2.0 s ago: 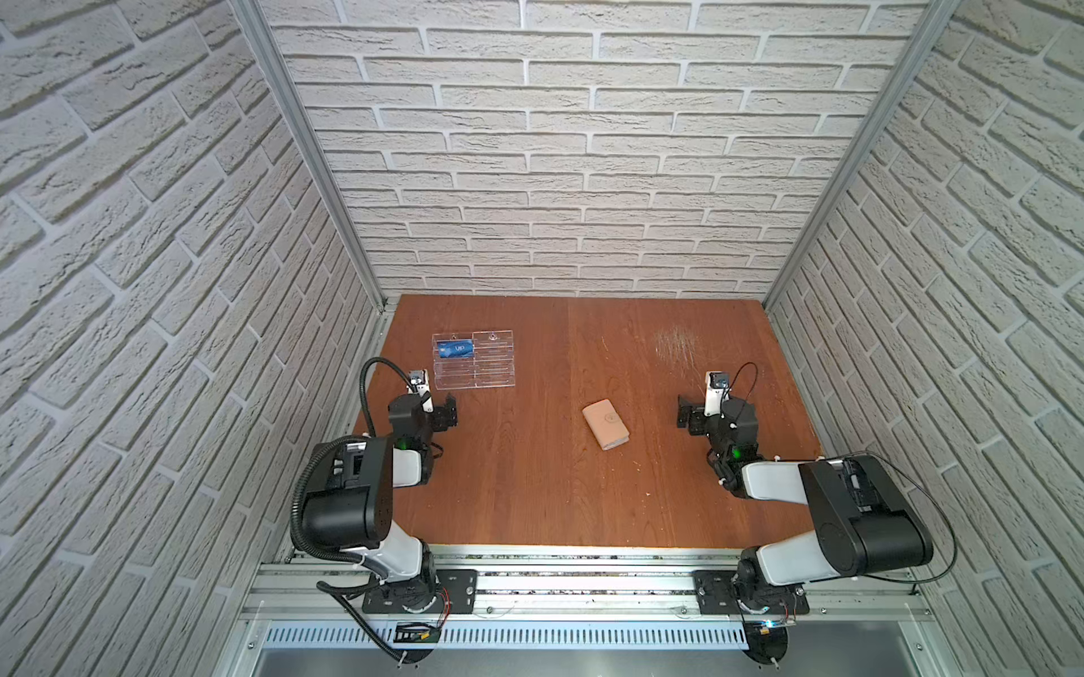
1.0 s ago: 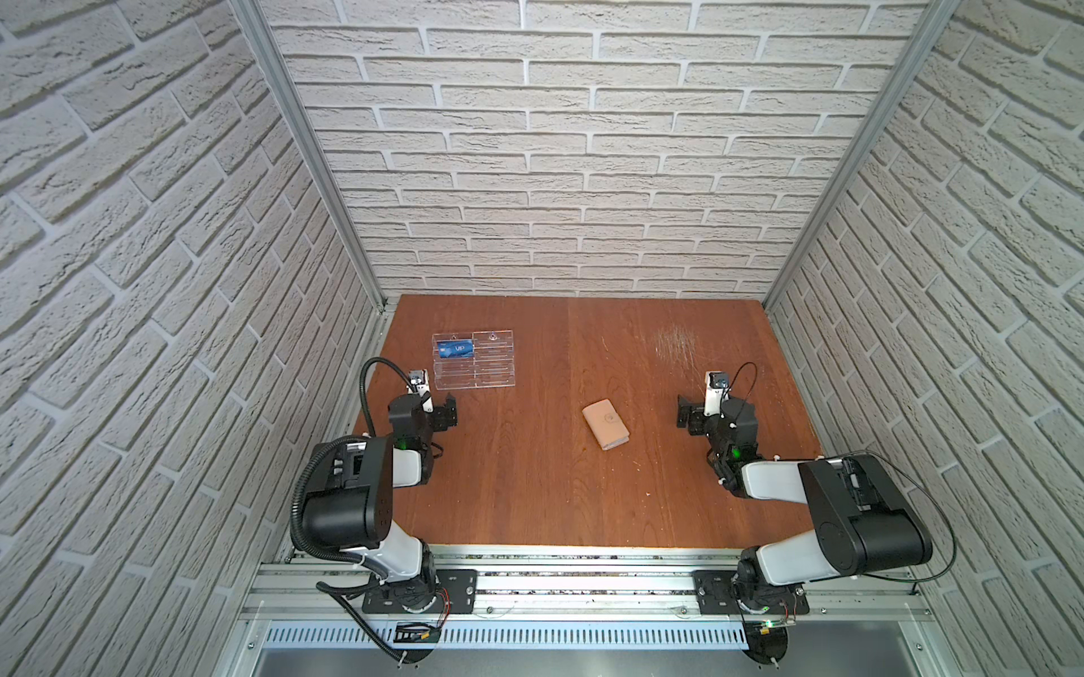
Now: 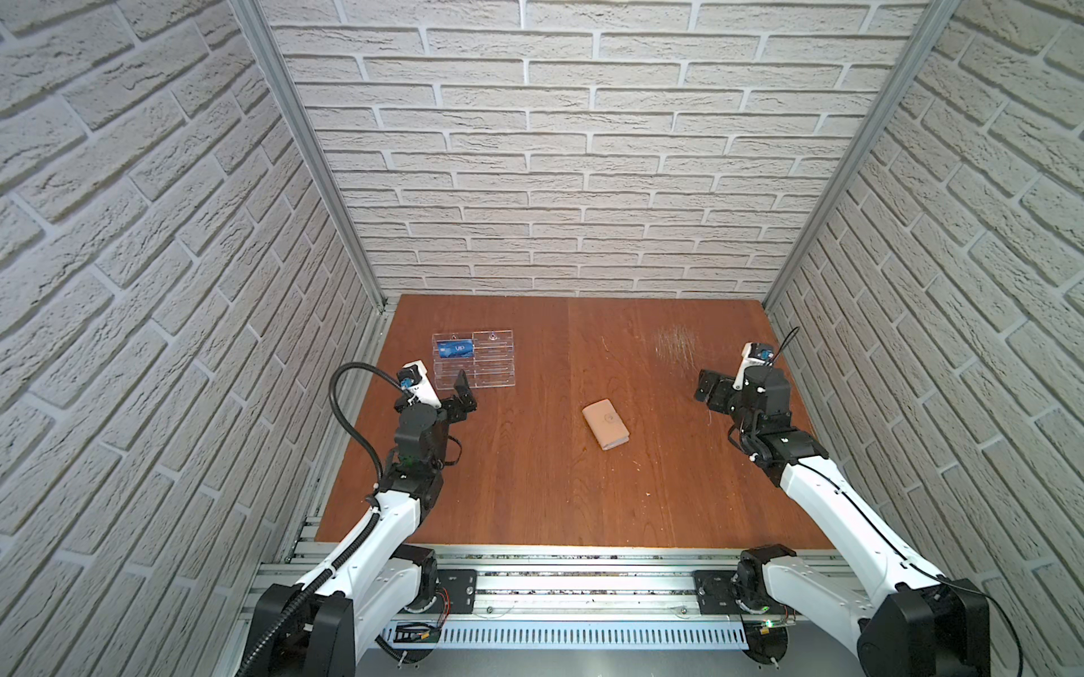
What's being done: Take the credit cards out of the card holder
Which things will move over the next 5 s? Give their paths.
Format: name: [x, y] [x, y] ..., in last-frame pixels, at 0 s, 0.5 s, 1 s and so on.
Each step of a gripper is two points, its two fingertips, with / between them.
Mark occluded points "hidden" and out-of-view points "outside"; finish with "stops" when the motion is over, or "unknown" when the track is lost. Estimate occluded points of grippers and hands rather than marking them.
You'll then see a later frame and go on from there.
tan leather card holder: [605, 423] [605, 423] [605, 423] [605, 423] [605, 423] [597, 427] [589, 432] [587, 432] [581, 430] [572, 427] [566, 424]
robot's left gripper: [421, 383]/[463, 371] [512, 411]/[547, 400] [531, 437]/[564, 424] [537, 441]/[570, 427] [545, 437]/[577, 422] [540, 438]/[570, 420] [548, 434]/[576, 415] [556, 436]/[581, 418] [562, 435]/[581, 420] [561, 431]/[575, 419] [553, 430]/[563, 421]
robot's right gripper: [701, 372]/[744, 384] [641, 419]/[678, 419] [614, 443]/[645, 439] [603, 434]/[632, 431] [599, 425]/[621, 423] [594, 426]/[609, 426] [593, 430]/[607, 430] [595, 436]/[607, 436] [586, 437]/[594, 438] [581, 435]/[586, 436] [573, 432]/[577, 433]

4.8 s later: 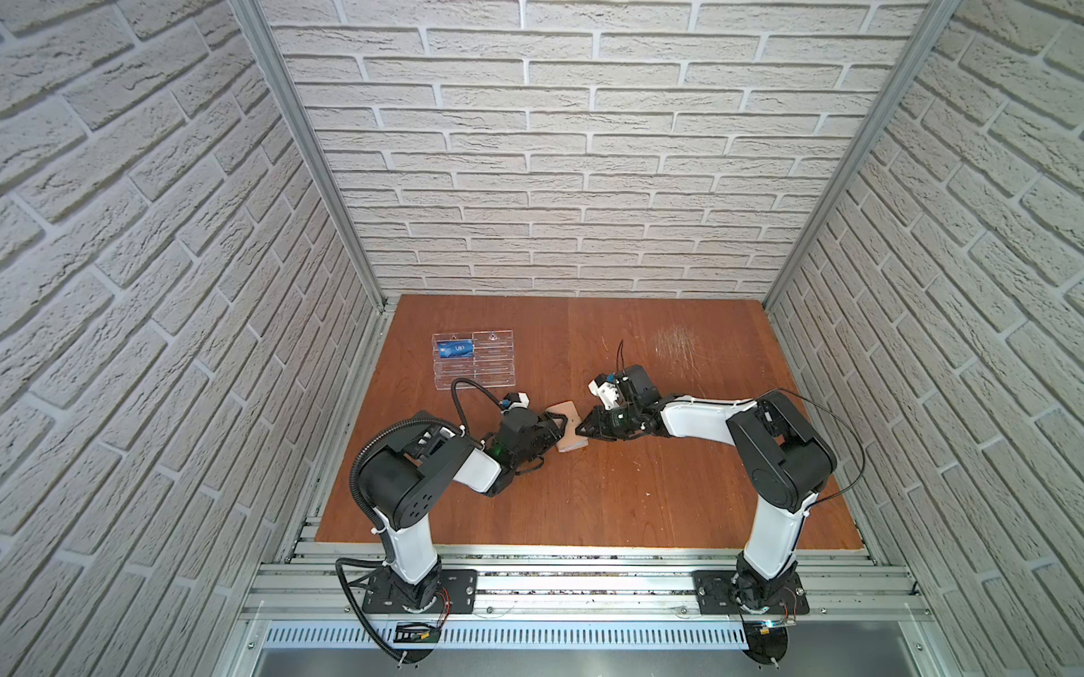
tan leather card holder: [567, 425] [565, 423] [562, 421] [559, 420] hidden hidden [576, 411] [571, 410] [550, 405] [537, 401] [537, 401]
robot's left gripper: [556, 431]/[568, 420] [550, 429]/[559, 420] [549, 425]/[559, 417] [552, 420]/[562, 413] [558, 416]/[568, 410] [618, 406]/[628, 403] [574, 397]/[584, 392] [530, 398]/[548, 384] [508, 413]/[530, 390] [505, 416]/[527, 392] [505, 400]/[529, 378]
robot's right gripper: [576, 433]/[581, 434] [569, 431]/[573, 432] [566, 430]/[570, 432] [568, 429]/[571, 431] [573, 428]/[576, 430] [571, 433]/[575, 436] [574, 429]/[580, 434] [579, 422]/[593, 429] [550, 393]/[564, 397] stops

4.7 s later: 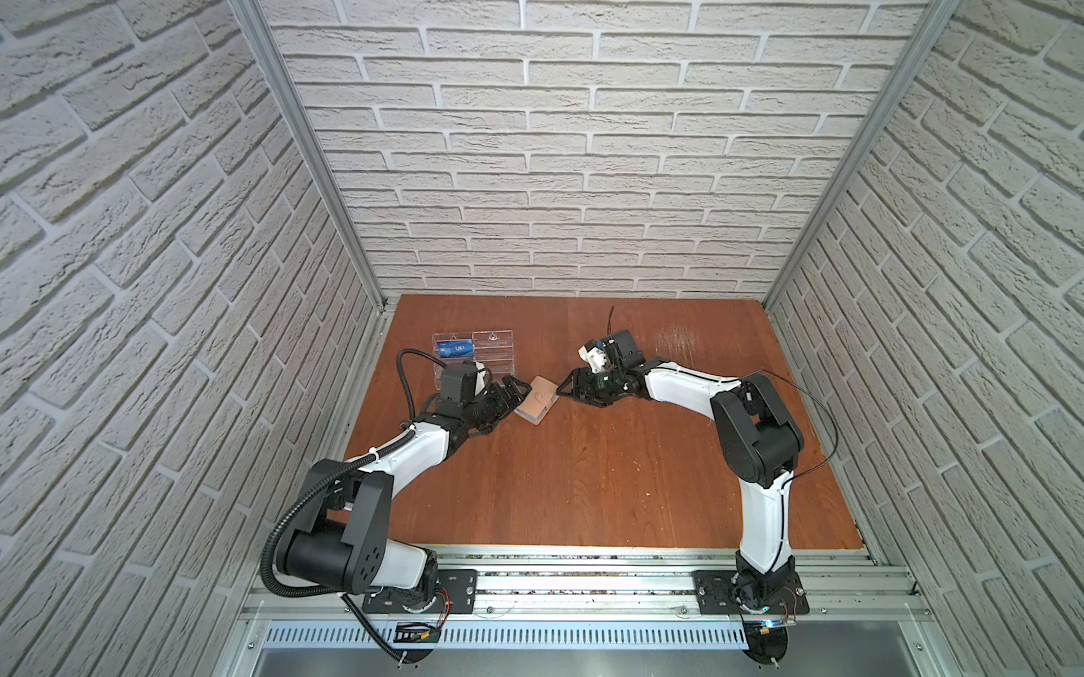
tan leather card holder: [537, 401] [537, 401] [537, 401] [537, 401] [535, 400] [535, 397] [532, 398] [530, 396] [528, 383] [522, 383] [517, 381]
robot's left gripper: [506, 411]/[529, 388] [509, 401]/[533, 380] [519, 403]/[541, 382] [521, 410]/[536, 394] [524, 411]/[532, 400] [527, 410]/[533, 402] [524, 409]/[532, 399] [510, 402]/[521, 385] [510, 390]/[520, 371] [514, 380]/[522, 365] [514, 376]/[519, 366]
robot's right gripper: [557, 392]/[574, 398] [549, 391]/[567, 399] [543, 388]/[559, 397] [541, 393]/[553, 400] [538, 395]/[546, 401] [536, 395]/[543, 402] [536, 395]/[540, 400] [535, 402]/[539, 407] [533, 380]/[537, 385] [526, 379]/[529, 385] [522, 377]/[525, 382]

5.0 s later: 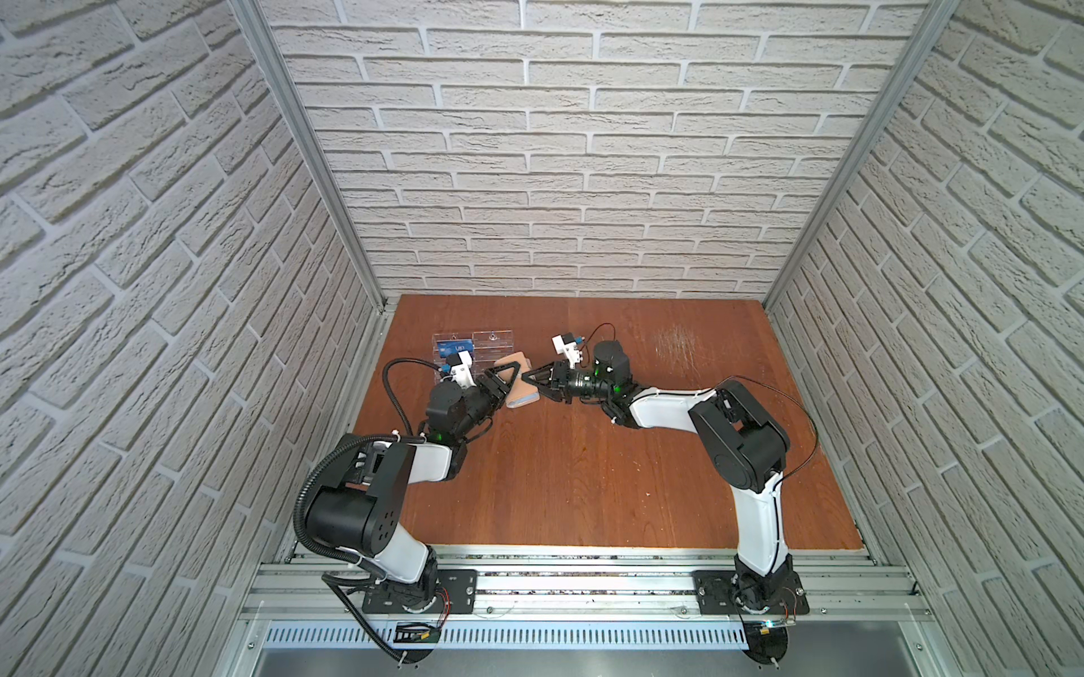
tan leather card holder: [517, 381] [516, 380] [515, 378] [515, 378] [515, 383] [520, 392] [530, 401] [534, 405] [537, 410] stops
robot's left gripper: [514, 376]/[519, 366] [508, 372]/[513, 362] [507, 370]/[511, 361] [508, 369]/[511, 362] [508, 374]/[512, 368] [505, 385]/[511, 379] [521, 396]/[529, 389] [526, 402]/[533, 395] stops
robot's right gripper: [522, 377]/[525, 382] [522, 375]/[524, 380] [522, 374]/[524, 379] [521, 375]/[523, 380] [525, 380]/[530, 387] [545, 372]/[560, 379] [546, 407]/[564, 407] [540, 403]/[556, 404] [538, 408]/[551, 408] stops

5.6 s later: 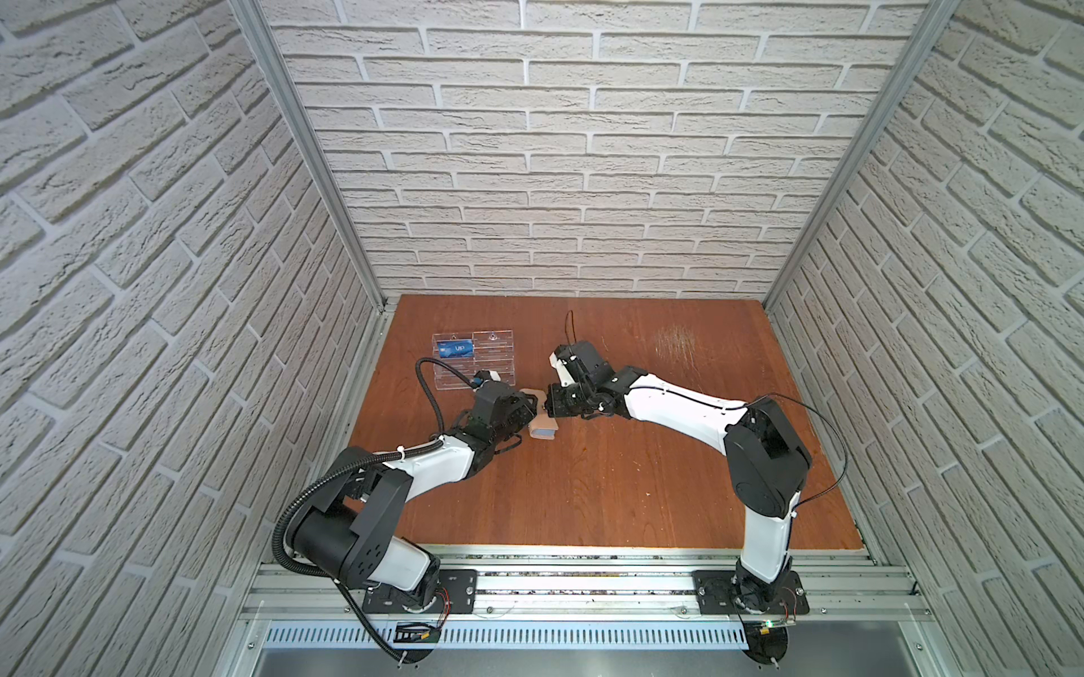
tan leather card holder: [539, 415] [541, 417] [547, 420] [566, 427] [567, 427] [570, 425] [577, 421] [590, 420] stops
robot's left gripper: [528, 405]/[535, 398] [529, 409]/[536, 402] [535, 411]/[542, 405] [556, 416]/[564, 410] [556, 415]/[564, 410] [557, 415]/[565, 410] [568, 410]/[577, 405] [573, 415]/[586, 409] [554, 416]/[585, 402] [534, 418]/[568, 404] [520, 419]/[550, 403]
robot's right gripper: [548, 404]/[549, 404] [563, 405]/[564, 405] [581, 415]/[582, 415] [609, 418]/[614, 419] [582, 420]/[598, 422] [586, 424]/[588, 424] [601, 418]/[603, 418] [617, 415]/[619, 415] [620, 413]/[624, 414] [614, 413]/[636, 416] [593, 423]/[614, 427]

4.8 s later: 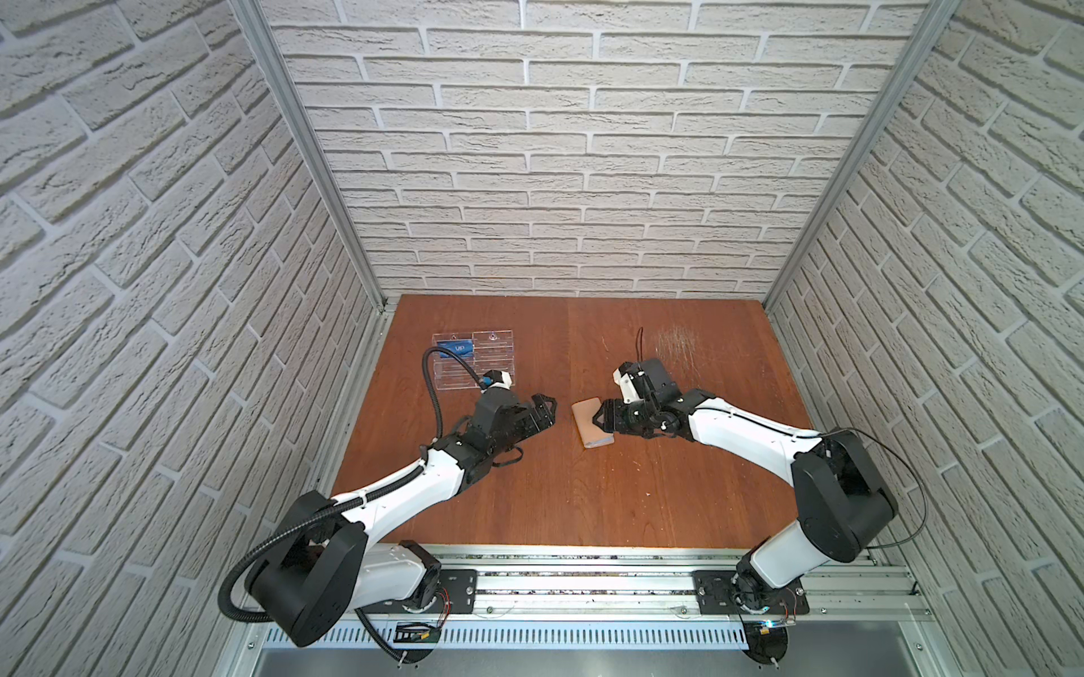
tan leather card holder: [593, 423] [593, 423] [590, 423] [587, 424] [584, 425] [579, 425] [569, 425] stops
robot's left gripper: [522, 418]/[554, 402] [523, 421]/[553, 405] [526, 421]/[556, 406] [519, 420]/[547, 403] [514, 423]/[542, 405] [505, 421]/[531, 401] [499, 420]/[524, 399] [504, 420]/[527, 397] [536, 394]/[557, 372] [549, 401]/[568, 376] [544, 412]/[562, 388]
robot's right gripper: [595, 420]/[616, 422] [591, 423]/[612, 426] [582, 423]/[603, 425] [570, 421]/[591, 422] [566, 414]/[589, 415] [545, 415]/[567, 415] [531, 422]/[554, 422] [544, 418]/[567, 419] [572, 415]/[593, 418] stops

